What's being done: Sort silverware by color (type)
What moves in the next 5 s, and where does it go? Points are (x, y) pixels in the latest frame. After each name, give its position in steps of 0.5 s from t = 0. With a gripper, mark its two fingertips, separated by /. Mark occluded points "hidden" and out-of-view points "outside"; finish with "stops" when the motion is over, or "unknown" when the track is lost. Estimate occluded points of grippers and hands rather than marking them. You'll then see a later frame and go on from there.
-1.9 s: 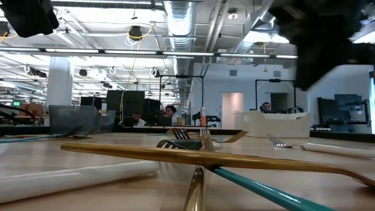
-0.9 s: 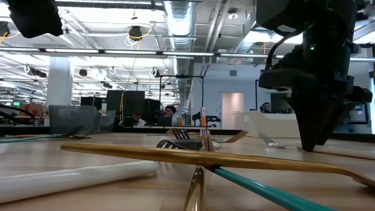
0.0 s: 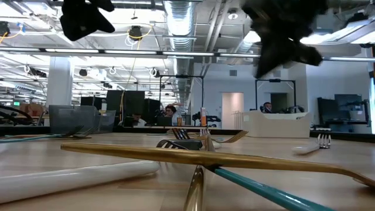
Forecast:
white-handled fork: (312, 147) (312, 147) (312, 147) (289, 145) (226, 93) (205, 60) (203, 54) hidden hidden hidden hidden
gold fork: (183, 137) (183, 137) (183, 137) (183, 137) (175, 137) stops
gold fork: (221, 140) (221, 140) (221, 140) (221, 140) (164, 139) (151, 139) stops
robot's left gripper: (113, 27)/(112, 8) (120, 33)/(121, 16) (125, 37)/(129, 23) (138, 44)/(143, 33) (199, 34)/(201, 19) (222, 51)/(224, 36) (215, 58)/(216, 53) (166, 34)/(167, 33) (36, 12)/(36, 10) outside outside
robot's right gripper: (256, 77)/(259, 79) (313, 119)/(320, 119) (321, 138)/(326, 141) (327, 133)/(327, 133) (264, 77)/(264, 77) (245, 52)/(245, 52) (243, 41)/(243, 41) (221, 22)/(228, 31) (219, 30)/(227, 38) stops

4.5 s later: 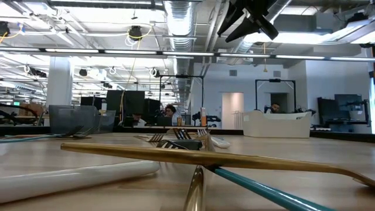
robot's left gripper: outside outside outside (110, 19)/(108, 6) outside (148, 26)/(150, 22) (132, 44)/(134, 42) (134, 53)/(136, 51) (131, 60)/(133, 59) (136, 69)/(138, 67) (139, 67)/(140, 65)
robot's right gripper: (219, 34)/(226, 41) (219, 33)/(226, 40) (243, 40)/(250, 50) (270, 54)/(277, 61) (285, 26)/(288, 36) (249, 92)/(254, 95) (218, 106)/(227, 111) (203, 117)/(211, 122) (201, 127)/(211, 131) (205, 127)/(214, 131) (208, 130)/(217, 134)

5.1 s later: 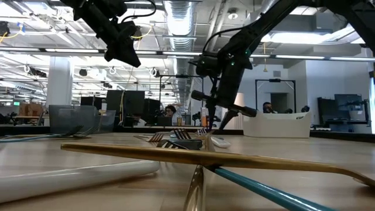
gold fork: (175, 137) (175, 134) (176, 131) (183, 112) (195, 81) (187, 57) (173, 42) (169, 37) (168, 35) (167, 31) (154, 40)
white-handled fork: (204, 140) (204, 140) (204, 140) (207, 140) (213, 140) stops
robot's left gripper: (138, 67)/(140, 65) (140, 65)/(141, 64) (141, 64)/(142, 63) (147, 58)/(148, 56) (166, 33)/(167, 28) (177, 41)/(179, 31) (188, 31)/(187, 17) (188, 31)/(187, 23) (185, 24)/(185, 19) (181, 40)/(182, 28) (181, 32)/(181, 32)
robot's right gripper: (209, 131)/(218, 134) (205, 136)/(213, 139) (205, 135)/(207, 135) (228, 101)/(228, 101) (238, 72)/(238, 72) (226, 62)/(226, 62) (210, 40)/(210, 40) (204, 32)/(204, 32) (205, 32)/(205, 32) (203, 27)/(203, 27) (201, 24)/(201, 22)

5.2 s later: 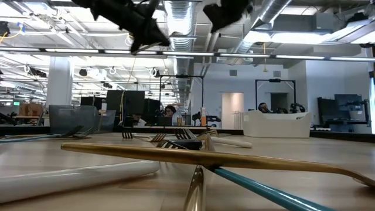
gold fork: (146, 47) (122, 79) (101, 106) (95, 119) stops
gold fork: (200, 137) (200, 137) (200, 137) (200, 137) (200, 137) (200, 137) (200, 137) (200, 137) (193, 124) (176, 93) (141, 79)
robot's left gripper: (169, 44)/(169, 44) (127, 84)/(128, 84) (107, 96)/(109, 96) (140, 89)/(143, 87) (184, 99)/(188, 96) (210, 121)/(215, 118) (210, 127)/(215, 125) (207, 135)/(212, 135) (208, 134)/(208, 134) (200, 82)/(200, 82) (143, 82)/(143, 82)
robot's right gripper: (212, 33)/(215, 32) (221, 70)/(225, 71) (219, 69)/(223, 70) (225, 75)/(230, 76) (246, 52)/(251, 55) (266, 47)/(271, 49) (280, 41)/(285, 44) (281, 39)/(286, 41) (282, 34)/(287, 37) (276, 37)/(281, 39) (261, 41)/(266, 43)

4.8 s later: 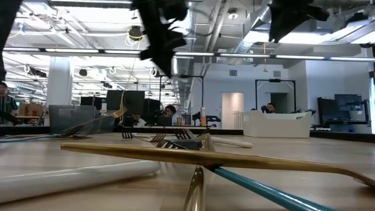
gold fork: (166, 74) (111, 80) (103, 103) (96, 121) stops
robot's left gripper: (169, 78)/(169, 78) (114, 83)/(114, 83) (91, 100)/(91, 100) (91, 102)/(97, 101) (121, 81)/(126, 76) (136, 50)/(140, 44) (139, 34)/(142, 25) (114, 40)/(115, 30) (95, 62)/(95, 54) (101, 57)/(101, 48) (103, 57)/(104, 48)
robot's right gripper: (270, 42)/(275, 43) (246, 40)/(250, 43) (234, 44)/(238, 47) (230, 54)/(235, 56) (234, 51)/(238, 54) (238, 34)/(242, 39) (255, 36)/(257, 45) outside outside outside outside

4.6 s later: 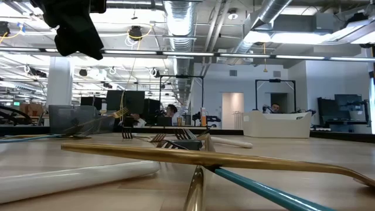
robot's left gripper: (101, 57)/(102, 48) (105, 57)/(105, 49) (102, 58)/(102, 50) (106, 59)/(106, 51) (108, 53)/(108, 43) outside outside outside outside outside outside
robot's right gripper: outside outside outside outside (341, 90)/(343, 93) outside outside outside outside outside outside

